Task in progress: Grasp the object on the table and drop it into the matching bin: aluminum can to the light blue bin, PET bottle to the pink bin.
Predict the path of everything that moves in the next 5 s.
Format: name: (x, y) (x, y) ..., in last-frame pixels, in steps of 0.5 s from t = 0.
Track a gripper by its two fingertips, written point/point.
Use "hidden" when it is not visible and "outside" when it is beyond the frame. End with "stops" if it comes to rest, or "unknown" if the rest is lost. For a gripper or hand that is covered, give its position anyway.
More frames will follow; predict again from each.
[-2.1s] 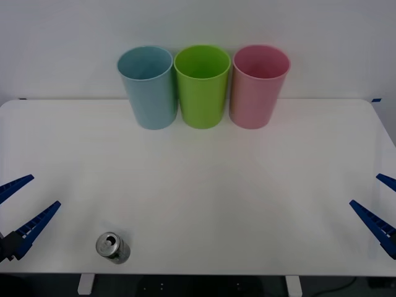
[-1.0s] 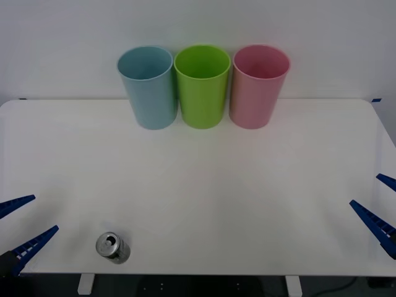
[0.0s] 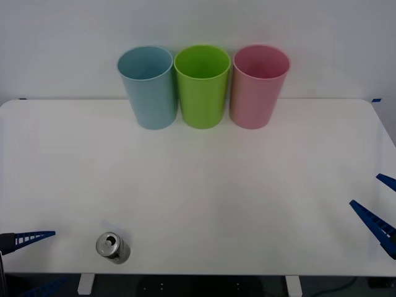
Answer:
black aluminum soda can: (113, 248) (113, 248) (113, 248) (113, 248) (113, 248) (112, 247) (110, 246) (108, 232) (105, 213) (102, 177) (97, 137)
robot's left gripper: (66, 274)/(53, 234) (79, 278)/(68, 238) (99, 276)/(86, 237) (115, 269)/(100, 233) (126, 263)/(111, 228) (128, 259)/(115, 229) (122, 245)/(120, 241) (120, 236)/(119, 234) (117, 208)/(115, 206) (112, 172)/(111, 171) (107, 132)/(105, 131)

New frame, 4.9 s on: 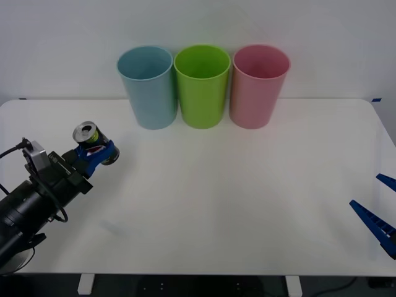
black aluminum soda can: (97, 143) (98, 101) (105, 67) (114, 37) (121, 29) (128, 26) (135, 23) hidden hidden hidden hidden
robot's left gripper: (107, 137)/(105, 136) (109, 96)/(107, 95) (100, 50)/(98, 50) (119, 30)/(117, 30) (133, 17)/(130, 17) (141, 15)/(138, 15) (146, 15)/(131, 14) (151, 19)/(115, 18) (136, 23)/(102, 24) (126, 37)/(96, 37) (117, 71)/(91, 63)

